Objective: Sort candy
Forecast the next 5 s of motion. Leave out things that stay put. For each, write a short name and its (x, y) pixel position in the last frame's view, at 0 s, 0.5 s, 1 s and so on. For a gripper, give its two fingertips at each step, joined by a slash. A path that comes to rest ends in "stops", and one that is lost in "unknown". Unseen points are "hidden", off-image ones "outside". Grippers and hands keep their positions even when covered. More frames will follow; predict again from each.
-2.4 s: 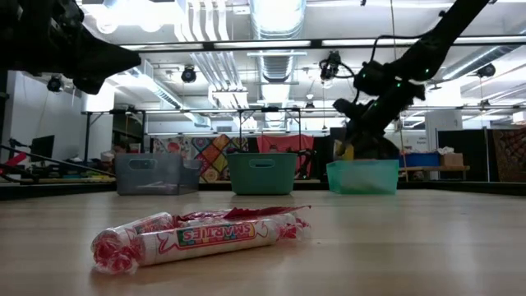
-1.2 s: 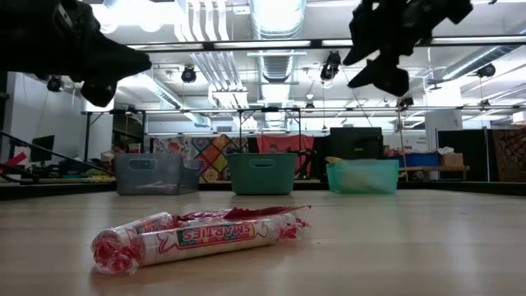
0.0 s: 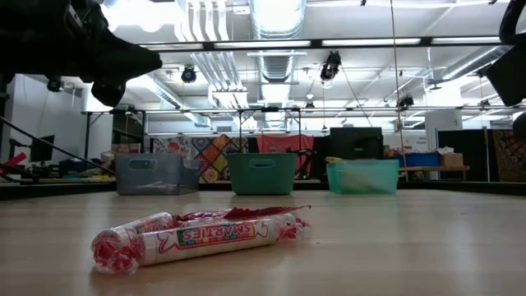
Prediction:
red candy packet: hidden hidden (518, 210) (517, 210) (516, 209) (480, 182) (341, 105) (287, 118) hidden hidden hidden
robot's left gripper: (160, 61)/(159, 58) (161, 71)/(161, 68) (162, 71)/(161, 68) (162, 69)/(161, 66) (162, 68)/(161, 65) (162, 68)/(161, 65) (162, 67)/(161, 64) (163, 68)/(163, 65) (163, 68)/(163, 65) (165, 74)/(164, 70) (200, 89)/(197, 84)
robot's right gripper: outside outside (501, 114)/(500, 114) outside outside outside (326, 105)/(326, 105) (284, 128)/(284, 128) (274, 152)/(277, 152) (288, 99)/(293, 108) (355, 70)/(353, 85)

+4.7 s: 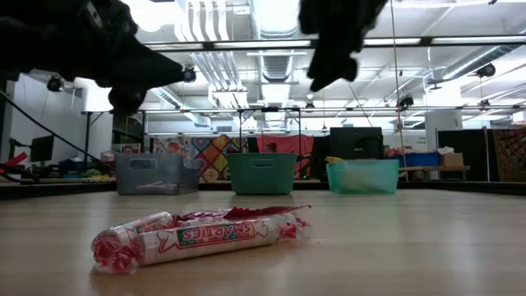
Smarties candy roll: (135, 234) (135, 234) (137, 234) (140, 234) (123, 229) (123, 232) (128, 226) (133, 195) (175, 125) (168, 153) (161, 180)
robot's left gripper: (180, 74)/(179, 70) (175, 120)/(157, 111) (171, 153)/(111, 160) (157, 213)/(99, 227) (135, 206)/(87, 215) (166, 205)/(118, 220) (148, 230)/(115, 238) (129, 177)/(128, 178) (157, 122)/(157, 122) (152, 144)/(154, 144) (163, 135)/(170, 132)
robot's right gripper: (308, 80)/(311, 91) (417, 84)/(398, 100) (425, 87)/(404, 106) (425, 87)/(404, 106) (424, 87)/(404, 107) (422, 85)/(402, 105) (419, 82)/(401, 103) (414, 82)/(394, 101) (359, 87)/(352, 95) (340, 78)/(336, 85) (325, 57)/(326, 64)

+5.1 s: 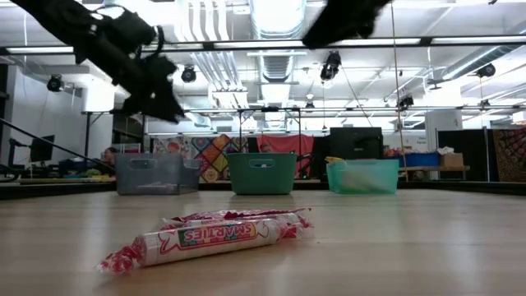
Smarties candy roll: hidden hidden hidden hidden hidden hidden (415, 76) (266, 13) (247, 15) (246, 19) (244, 22)
robot's left gripper: (175, 124)/(181, 119) (197, 66)/(195, 59) (199, 61)/(196, 52) (210, 71)/(208, 63) (219, 69)/(218, 61) (222, 60)/(222, 50) (219, 39)/(214, 25) (212, 18)/(205, 1) (242, 23)/(239, 5) (255, 31)/(253, 16) (254, 25)/(253, 23)
robot's right gripper: (308, 47)/(312, 51) (334, 22)/(333, 39) outside outside outside outside (387, 58)/(387, 58) outside (250, 14)/(250, 14) (249, 19)/(249, 19) (248, 23)/(248, 23)

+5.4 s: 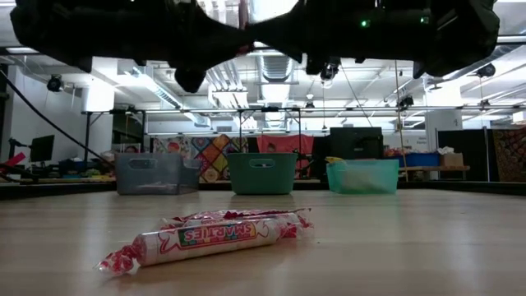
red candy packet: (238, 215) (238, 215) (238, 215) (238, 215) (238, 215) (238, 215) (238, 215) (249, 209) (250, 197) (299, 124) (291, 120)
Smarties candy roll: (243, 25) (178, 95) (146, 150) (149, 165) (152, 179) (153, 185) hidden hidden hidden (153, 185) (153, 185)
robot's left gripper: (251, 39)/(251, 38) (177, 110)/(177, 109) (142, 146)/(148, 145) (165, 116)/(172, 110) (140, 47)/(133, 34) (118, 101)/(108, 99) (185, 161)/(185, 161) (194, 223)/(194, 223) (197, 221)/(197, 221) (159, 111)/(159, 111) (162, 29)/(162, 29)
robot's right gripper: (249, 33)/(249, 34) (263, 88)/(269, 91) (263, 92)/(269, 95) (243, 105)/(249, 117) (269, 113)/(276, 122) (250, 139)/(265, 148) (275, 196)/(293, 204) (263, 199)/(284, 213) (218, 203)/(231, 211) (270, 138)/(271, 139) (341, 104)/(341, 104)

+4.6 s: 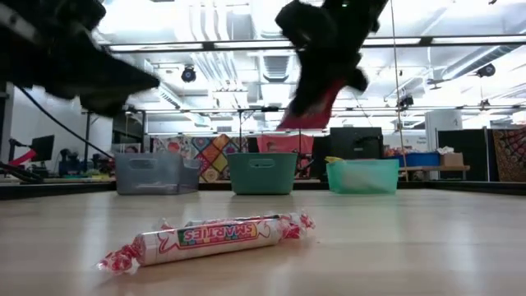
red candy packet: (311, 107) (285, 124) (265, 137) hidden hidden hidden hidden hidden hidden hidden hidden
Smarties candy roll: (238, 227) (238, 227) (238, 227) (238, 227) (238, 227) (238, 227) (237, 225) (236, 224) (229, 191) (223, 157) (210, 139)
robot's left gripper: (157, 87)/(157, 87) (162, 21)/(162, 21) (170, 35)/(170, 35) (175, 74)/(175, 74) (210, 85)/(210, 85) (226, 111)/(223, 100) (232, 213)/(233, 214) (221, 233)/(222, 234) (233, 143)/(233, 143) (253, 115)/(253, 114) (173, 121)/(174, 121)
robot's right gripper: (293, 119)/(293, 119) (322, 106)/(323, 106) (260, 134)/(263, 135) (266, 116)/(276, 121) (282, 45)/(288, 56) (349, 25)/(346, 55) (368, 37)/(360, 68) (369, 81)/(361, 103) (321, 119)/(308, 127) (295, 114)/(287, 121) (307, 34)/(306, 51)

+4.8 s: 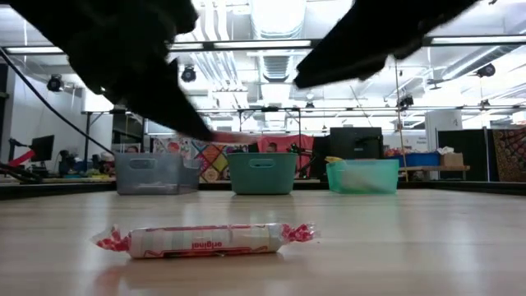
Smarties candy roll: (219, 136) (196, 142) (173, 147) (163, 157) (161, 171) (159, 183) stops
Smarties candy roll: (205, 240) (205, 240) (205, 240) (205, 240) (205, 240) (205, 240) (226, 194) (302, 2) hidden hidden (209, 16)
robot's left gripper: (216, 133)/(217, 133) (154, 114)/(154, 114) (153, 144)/(158, 146) (185, 115)/(190, 113) (173, 54)/(175, 45) (185, 58)/(187, 46) (182, 34)/(179, 12) (191, 33)/(183, 7) outside outside outside
robot's right gripper: (298, 79)/(295, 89) (308, 13)/(308, 33) (316, 33)/(315, 50) (335, 86)/(322, 101) (265, 164)/(251, 165) outside/(232, 285) (238, 227)/(236, 224) outside outside outside outside

